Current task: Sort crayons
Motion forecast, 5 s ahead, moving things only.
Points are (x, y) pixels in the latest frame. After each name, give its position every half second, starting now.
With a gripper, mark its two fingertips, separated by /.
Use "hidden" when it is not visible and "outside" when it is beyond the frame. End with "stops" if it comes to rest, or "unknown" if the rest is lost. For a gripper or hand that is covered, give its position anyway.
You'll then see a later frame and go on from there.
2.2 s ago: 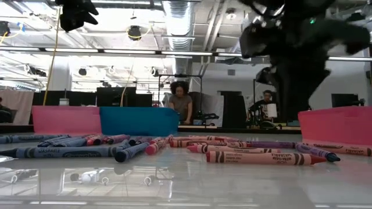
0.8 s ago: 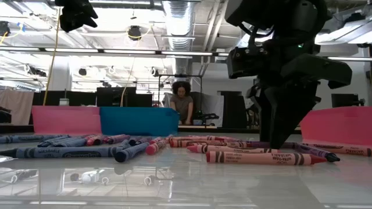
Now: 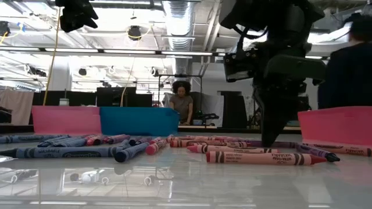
purple crayon: (271, 145) (246, 109) (209, 87) (185, 80) (162, 67) (156, 81) (150, 96) hidden hidden hidden hidden
red crayon: (224, 139) (241, 140) (245, 140) stops
robot's left gripper: (97, 27)/(98, 20) (97, 27)/(98, 20) (96, 32)/(98, 27) (98, 32)/(100, 27) (97, 35)/(100, 31) (105, 30)/(107, 26) (99, 26)/(100, 21) (96, 38)/(96, 33) stops
robot's right gripper: (269, 148)/(269, 148) (250, 106)/(250, 106) (202, 86)/(202, 86) (166, 69)/(166, 69) (159, 63)/(159, 63) (141, 84)/(141, 84) (144, 98)/(144, 98) (149, 112)/(150, 112) (148, 115)/(149, 115) (148, 115)/(150, 115) (147, 62)/(150, 64)

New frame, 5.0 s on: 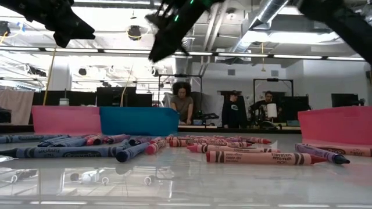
robot's left gripper: (95, 38)/(95, 33) (95, 36)/(94, 30) (95, 36)/(94, 31) (92, 41)/(92, 35) (88, 48)/(89, 43) (85, 52)/(86, 46) (84, 55)/(86, 50) (84, 56)/(86, 51) (82, 58)/(84, 54) stops
robot's right gripper: (150, 57)/(153, 59) (201, 48)/(203, 49) (215, 58)/(217, 60) (258, 91)/(262, 92) (245, 102)/(252, 104) (245, 105)/(255, 107) (251, 106)/(261, 108) (259, 146)/(269, 144) (258, 147)/(268, 145) (254, 147)/(263, 145) (250, 146)/(256, 145)

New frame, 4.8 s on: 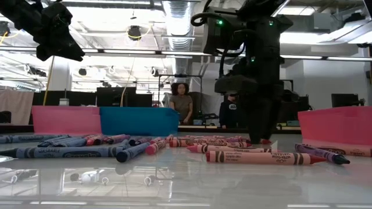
red crayon: (245, 140) (248, 140) (240, 134) (213, 107) (217, 93) (273, 91) (316, 89) hidden hidden hidden hidden
robot's left gripper: (81, 60)/(84, 56) (81, 60)/(83, 56) (82, 59)/(83, 55) (81, 61)/(83, 57) (84, 55)/(88, 52) (78, 61)/(82, 59) (77, 61)/(82, 59) (76, 59)/(81, 57) (65, 66)/(71, 64) stops
robot's right gripper: (252, 147)/(260, 145) (250, 143)/(251, 143) (246, 138)/(246, 138) (215, 110)/(215, 110) (199, 88)/(199, 88) (273, 74)/(273, 74) (350, 90)/(350, 90) (357, 119)/(357, 119) (339, 115)/(339, 115) (320, 113)/(327, 112) (280, 105)/(288, 106)

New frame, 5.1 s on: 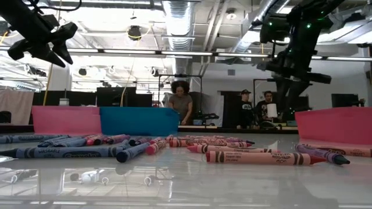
red crayon: (339, 150) (339, 150) (339, 150) (339, 150) (339, 150) (339, 150) (339, 150) (339, 150) (336, 150) (331, 149) (325, 134)
robot's left gripper: (65, 65)/(71, 63) (79, 58)/(84, 55) (87, 53)/(91, 49) (88, 53)/(91, 48) (87, 55)/(90, 50) (83, 59)/(86, 54) (80, 61)/(84, 56) stops
robot's right gripper: (278, 104)/(286, 105) (248, 68)/(253, 74) (329, 98)/(332, 104) (325, 119)/(327, 123) (301, 116)/(303, 119) (272, 95)/(273, 96) (279, 89)/(280, 91) (345, 92)/(340, 97) (358, 153)/(349, 151) (349, 166)/(347, 165) (336, 148)/(336, 148)

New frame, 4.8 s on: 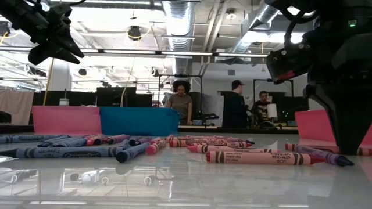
red crayon: (331, 149) (316, 111) (320, 85) (330, 90) hidden hidden hidden hidden hidden hidden hidden
robot's right gripper: (347, 165)/(347, 165) (321, 110)/(321, 110) (324, 76)/(324, 76) (346, 91)/(346, 91) (338, 111)/(338, 111) (335, 124)/(336, 124) (329, 123)/(333, 122) (264, 89)/(268, 89) (229, 109)/(232, 110) (219, 132)/(223, 132) (223, 138)/(231, 138)

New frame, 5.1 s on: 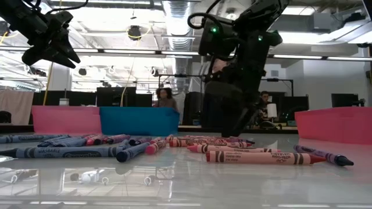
pink crayon: (216, 138) (235, 139) (263, 121) (288, 102) hidden hidden hidden hidden hidden hidden hidden
robot's right gripper: (227, 140)/(234, 140) (240, 142)/(243, 141) (244, 136)/(244, 135) (304, 91)/(304, 91) (368, 70)/(368, 70) outside outside outside outside outside (345, 34)/(349, 35)

